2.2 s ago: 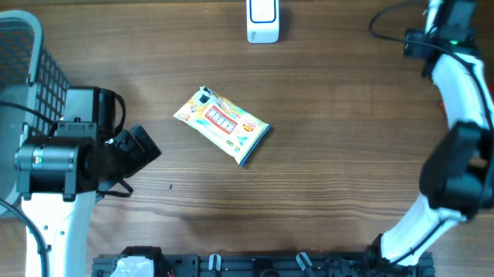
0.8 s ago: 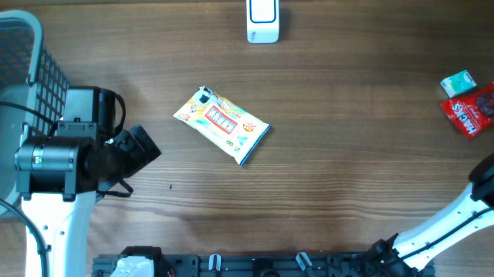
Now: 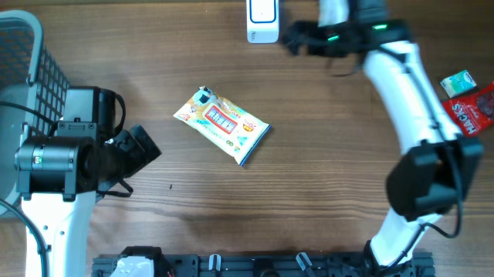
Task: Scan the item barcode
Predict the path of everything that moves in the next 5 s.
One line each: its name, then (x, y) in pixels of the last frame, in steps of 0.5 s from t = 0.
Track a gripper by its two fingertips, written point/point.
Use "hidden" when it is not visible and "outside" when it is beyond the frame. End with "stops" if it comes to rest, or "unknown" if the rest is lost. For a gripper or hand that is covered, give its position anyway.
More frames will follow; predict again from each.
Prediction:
yellow and white wet wipes pack: (222, 125) (222, 125) (222, 125) (222, 122) (265, 83) (303, 49) (323, 34) (303, 72) (279, 115) (279, 115) (284, 113)
robot's right gripper: (275, 45)/(306, 44) (199, 135)/(221, 109) (204, 141)/(222, 117) (221, 127)/(226, 121) (249, 92)/(250, 92) (314, 45)/(314, 45) (327, 17)/(327, 18) (311, 93)/(312, 101) (326, 84)/(351, 92) (250, 108)/(285, 93) (248, 124)/(276, 107)

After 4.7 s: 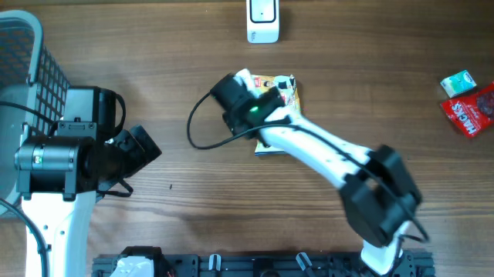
yellow and white wet wipes pack: (279, 115) (288, 112) (298, 109) (270, 96) (279, 107) (287, 124) (291, 131) (294, 131) (303, 133) stops
robot's right gripper: (242, 118)/(274, 100) (256, 122)/(284, 106) (288, 113)/(290, 113) (265, 94)/(265, 94) (281, 100)/(281, 101) (300, 127)/(309, 137) (314, 117)/(319, 119) (287, 111)/(287, 111) (300, 134)/(301, 134) (302, 118)/(337, 115) (322, 102)/(351, 110)

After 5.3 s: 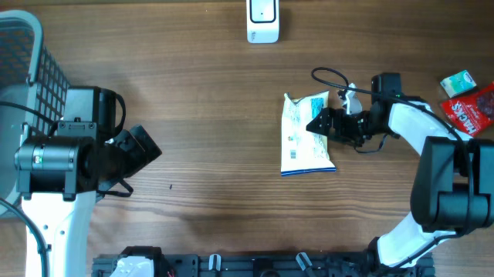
yellow and white wet wipes pack: (306, 134) (299, 135) (352, 102) (364, 111) (364, 111) (360, 110) (349, 101) (313, 77) (260, 38) (252, 12) (274, 6)
robot's right gripper: (308, 129)/(330, 137) (317, 139)/(317, 139) (346, 102)/(346, 102) (318, 102)/(352, 107) (370, 93)/(393, 108) (368, 88)/(385, 96) (365, 85)/(366, 85) (322, 65)/(322, 65) (276, 15)/(277, 16) outside outside

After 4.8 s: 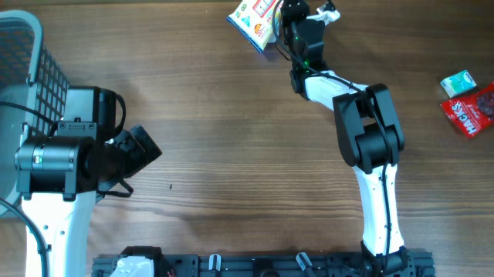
yellow and white wet wipes pack: (266, 8) (286, 2) (445, 64) (463, 95) (470, 108) stops
robot's right gripper: outside outside (482, 44)/(482, 45) outside (465, 45)/(487, 81) (316, 119)/(349, 127) (289, 163)/(327, 152) (287, 162)/(326, 154) (293, 157)/(332, 148) (318, 154)/(354, 142) (327, 152)/(365, 139)

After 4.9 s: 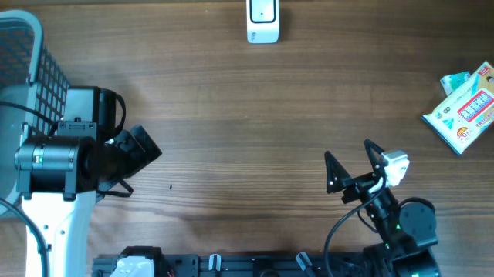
robot's left gripper: (110, 179)/(151, 152) (110, 179)/(151, 152) (110, 179)/(151, 152) (110, 179)/(151, 152) (110, 179)/(151, 152) (110, 179)/(151, 152) (120, 157)/(161, 140) (128, 147)/(167, 147) (134, 140)/(171, 141) (138, 146)/(178, 149) (130, 147)/(172, 147)
robot's right gripper: (327, 152)/(364, 140) (329, 149)/(367, 138) (355, 141)/(396, 139) (353, 142)/(395, 139) (345, 144)/(386, 138) stops

